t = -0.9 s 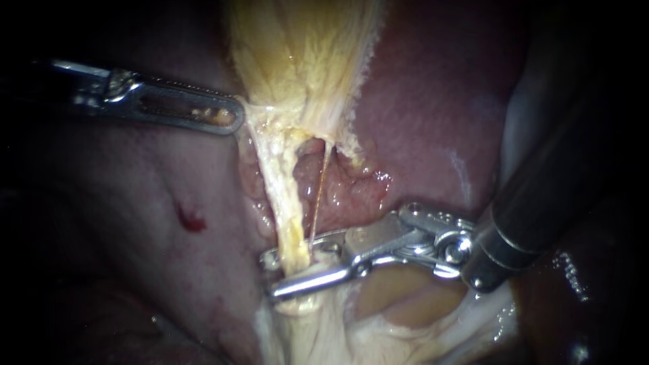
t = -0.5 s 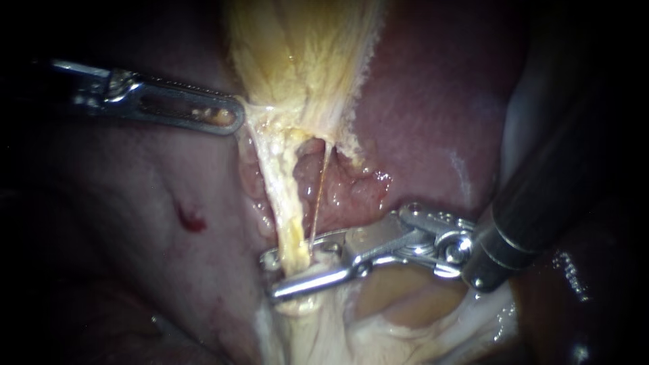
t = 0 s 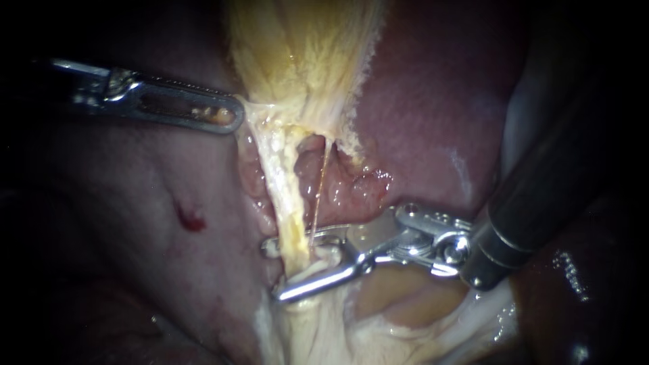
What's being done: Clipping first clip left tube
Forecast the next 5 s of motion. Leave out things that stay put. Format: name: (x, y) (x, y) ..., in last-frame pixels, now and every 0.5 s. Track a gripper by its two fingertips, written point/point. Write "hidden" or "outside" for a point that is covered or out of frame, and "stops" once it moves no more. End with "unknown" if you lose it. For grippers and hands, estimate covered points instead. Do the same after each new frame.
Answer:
white surgical clip: (307, 262) (316, 257) (335, 241) (341, 231) (349, 223) (359, 218) (369, 214) (368, 214) (365, 215) (354, 221) (343, 220)
thin red artery: (320, 196) (325, 195) (334, 191) stops
right gripper: (263, 246)/(276, 298) (273, 241)/(285, 296) (298, 222)/(306, 277) (304, 216)/(317, 265) (311, 209)/(324, 257) (322, 204)/(335, 251) (337, 199)/(347, 248) (336, 198)/(343, 249) (333, 198)/(338, 251) (321, 203)/(327, 257) (311, 202)/(317, 255)

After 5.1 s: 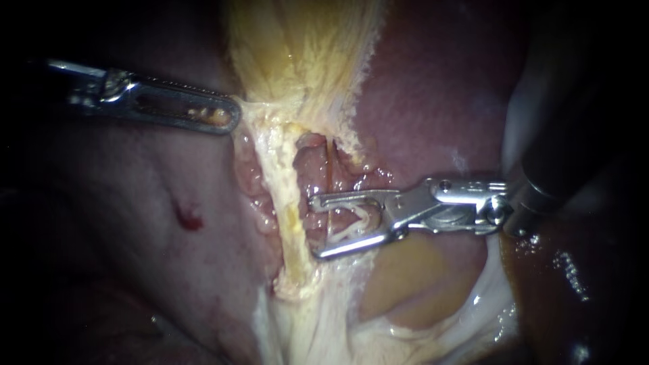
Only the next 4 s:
white surgical clip: (341, 220) (327, 224) (304, 249) (291, 261) (282, 269) (283, 276) (284, 282) stops
thick pale yellow duct: (287, 206) (287, 206) (280, 207) (276, 208) (274, 209) (275, 213) (276, 216) stops
right gripper: (309, 202)/(315, 254) (296, 206)/(299, 259) (272, 229)/(273, 287) (254, 242)/(258, 297) (243, 251)/(249, 305) (243, 257)/(252, 312) (243, 264)/(253, 315) (242, 271)/(251, 305) (242, 278)/(248, 294)

